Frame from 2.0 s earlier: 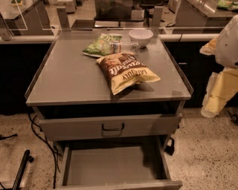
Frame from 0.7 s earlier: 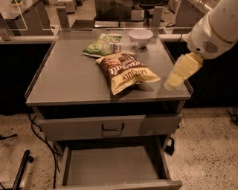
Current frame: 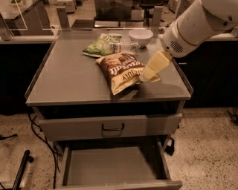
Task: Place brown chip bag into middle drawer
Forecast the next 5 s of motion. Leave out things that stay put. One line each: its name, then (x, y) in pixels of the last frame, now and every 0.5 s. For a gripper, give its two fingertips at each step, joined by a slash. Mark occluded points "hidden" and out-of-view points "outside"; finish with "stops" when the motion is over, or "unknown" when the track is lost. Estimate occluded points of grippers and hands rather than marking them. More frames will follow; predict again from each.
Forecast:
brown chip bag: (126, 72) (126, 72) (126, 72) (126, 72) (125, 73) (123, 73) (121, 73) (121, 72) (123, 69) (127, 64) (128, 58)
robot gripper: (143, 79)/(159, 39) (138, 79)/(156, 43) (132, 78)/(151, 47) (128, 77)/(145, 50) (123, 80)/(139, 54) (120, 82)/(135, 58) (117, 85)/(131, 62) (118, 85)/(128, 68) (120, 81)/(126, 71) (124, 74)/(126, 69) (124, 68)/(126, 63)

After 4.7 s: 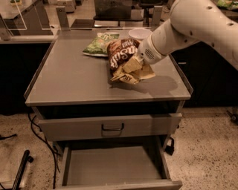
brown chip bag: (128, 61) (127, 57) (128, 57) (130, 60) (132, 65) (135, 78) (138, 90) (140, 105) (142, 124) (143, 136) (142, 140)
robot gripper: (124, 71)/(127, 66) (123, 67)/(126, 62) (127, 68)/(129, 63) (132, 71)/(134, 65) (138, 77)/(139, 71) (140, 89)/(142, 83) (143, 101)/(144, 95) (146, 116)/(147, 110) (149, 136)/(150, 130) (151, 149)/(152, 143) (150, 153)/(151, 147)

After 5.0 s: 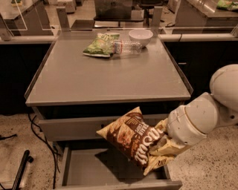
brown chip bag: (142, 140) (143, 151) (144, 157) (143, 161) (142, 164) (140, 166) (138, 165) (135, 163) (131, 159) (126, 156) (123, 155)
robot gripper: (150, 153)/(151, 147) (153, 163)/(153, 158) (153, 169)/(153, 164) (151, 173)/(152, 168) (149, 175)/(149, 170) (147, 175)/(147, 170) (145, 174)/(146, 169) (142, 171)/(143, 167) (138, 168)/(139, 163) (134, 164)/(135, 159) (131, 162)/(131, 157)

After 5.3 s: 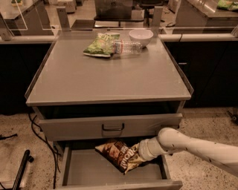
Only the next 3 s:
brown chip bag: (120, 155) (119, 158) (117, 159) (117, 160) (117, 160) (119, 160) (120, 161)
robot gripper: (129, 162)/(129, 157) (127, 166)/(127, 161) (125, 169)/(126, 164) (125, 169)/(126, 164) (125, 169)/(126, 164) (125, 172)/(126, 158) (129, 179)/(128, 145)

